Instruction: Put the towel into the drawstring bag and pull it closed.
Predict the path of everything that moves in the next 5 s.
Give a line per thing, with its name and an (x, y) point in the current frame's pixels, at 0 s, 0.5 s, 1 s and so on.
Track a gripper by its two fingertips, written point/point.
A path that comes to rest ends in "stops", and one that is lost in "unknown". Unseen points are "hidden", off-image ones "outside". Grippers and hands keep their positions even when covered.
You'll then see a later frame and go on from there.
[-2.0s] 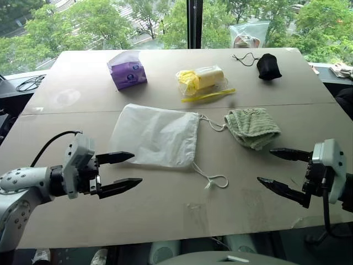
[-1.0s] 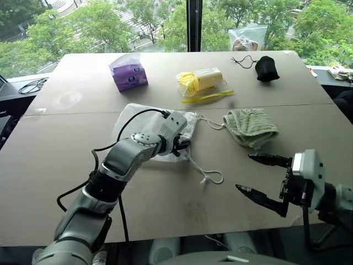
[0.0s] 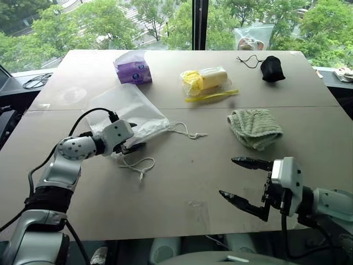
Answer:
white drawstring bag: (126, 118) (122, 114) (131, 114) (132, 114) (140, 116) (147, 113) (148, 102) (148, 92) (151, 110) (155, 112) (141, 95)
green towel: (255, 129) (254, 128) (250, 127) (244, 127) (218, 128) (183, 127) (176, 124) (169, 122) (168, 128) (169, 129) (158, 113)
left gripper: (137, 125)/(146, 144) (136, 125)/(138, 128) (145, 118)/(147, 120) (146, 116)/(149, 118) (155, 119)/(158, 120) (164, 122)/(167, 123) (164, 126)/(166, 128) (164, 131)/(166, 133) (171, 123)/(174, 125) (170, 121)/(173, 123) (185, 139)/(188, 141)
right gripper: (231, 160)/(219, 191) (231, 157)/(218, 188) (250, 127)/(249, 140) (249, 120)/(249, 125) (223, 123)/(223, 126) (191, 120)/(191, 123) (182, 119)/(182, 122) (173, 118)/(173, 121) (175, 123)/(175, 127) (178, 135)/(178, 137) (174, 121)/(173, 125)

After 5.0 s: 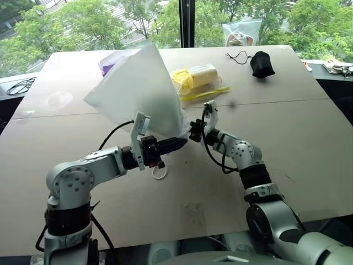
white drawstring bag: (141, 95) (147, 116) (141, 114) (137, 117) (144, 116) (153, 115) (136, 62) (180, 72) (182, 68) (175, 104) (169, 119)
green towel: (158, 113) (164, 125) (156, 125) (153, 131) (156, 131) (161, 130) (135, 51) (174, 44) (178, 58) (171, 94) (164, 107)
left gripper: (185, 139)/(188, 141) (165, 116)/(168, 118) (153, 111)/(156, 114) (134, 118)/(139, 123) (132, 135)/(139, 140) (151, 152)/(155, 154) outside (14, 19)/(16, 21) (15, 28)/(17, 32) (20, 42)/(23, 44) (39, 60)/(43, 63)
right gripper: (174, 121)/(173, 125) (197, 137)/(189, 145) (192, 120)/(181, 126) (190, 122)/(187, 124) (194, 121)/(191, 124) (195, 120)/(193, 123) outside outside (311, 13)/(309, 17) (283, 7)/(280, 11) (259, 25)/(256, 30)

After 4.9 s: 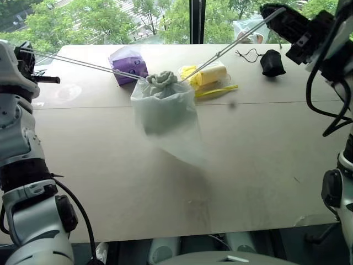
white drawstring bag: (168, 119) (172, 118) (171, 124) (167, 126) (165, 119) (169, 115) (178, 112) (173, 112) (169, 111) (165, 110) (154, 105)
green towel: (164, 104) (162, 117) (161, 131) (161, 135) (161, 132) (168, 126) (176, 119) (174, 117) (172, 116) (167, 113) (158, 109)
left gripper: (24, 45)/(26, 48) (101, 118)/(108, 125) (121, 142)/(131, 156) (129, 135)/(135, 152) (154, 128)/(155, 139) (163, 123)/(167, 128) (181, 113)/(183, 115) (181, 112)/(183, 114) (181, 111)/(184, 113) (175, 109)/(178, 110) (155, 102)/(158, 107)
right gripper: (263, 6)/(260, 9) (245, 102)/(239, 111) (221, 130)/(212, 149) (199, 117)/(188, 141) (212, 98)/(197, 120) (201, 129)/(188, 147) (192, 128)/(190, 131) (193, 128)/(190, 131) (193, 128)/(191, 131) (198, 136)/(194, 140) (193, 128)/(183, 136)

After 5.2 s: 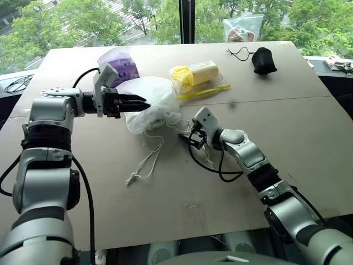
white drawstring bag: (150, 103) (148, 106) (154, 104) (145, 84) (156, 70) (168, 101) (168, 125) (165, 111) (163, 83) (167, 111) (175, 128)
green towel: (154, 108) (153, 110) (158, 108) (147, 85) (154, 68) (165, 102) (167, 133) (169, 122) (170, 93) (177, 115) (186, 129)
left gripper: (146, 100)/(151, 105) (126, 139)/(141, 150) (152, 144)/(161, 148) (124, 77)/(127, 79) (106, 49)/(109, 51) (121, 67)/(124, 69) (135, 71)/(138, 74) (121, 64)/(124, 67) (89, 53)/(92, 55) (126, 115)/(133, 122) (137, 152)/(149, 165)
right gripper: (191, 125)/(178, 135) (183, 126)/(180, 129) (192, 124)/(189, 127) (198, 72)/(195, 75) (215, 41)/(212, 44) (219, 47)/(217, 51) (220, 60)/(217, 63) (251, 71)/(248, 74) (298, 79)/(296, 82) (261, 108)/(253, 119) (244, 125)/(229, 143)

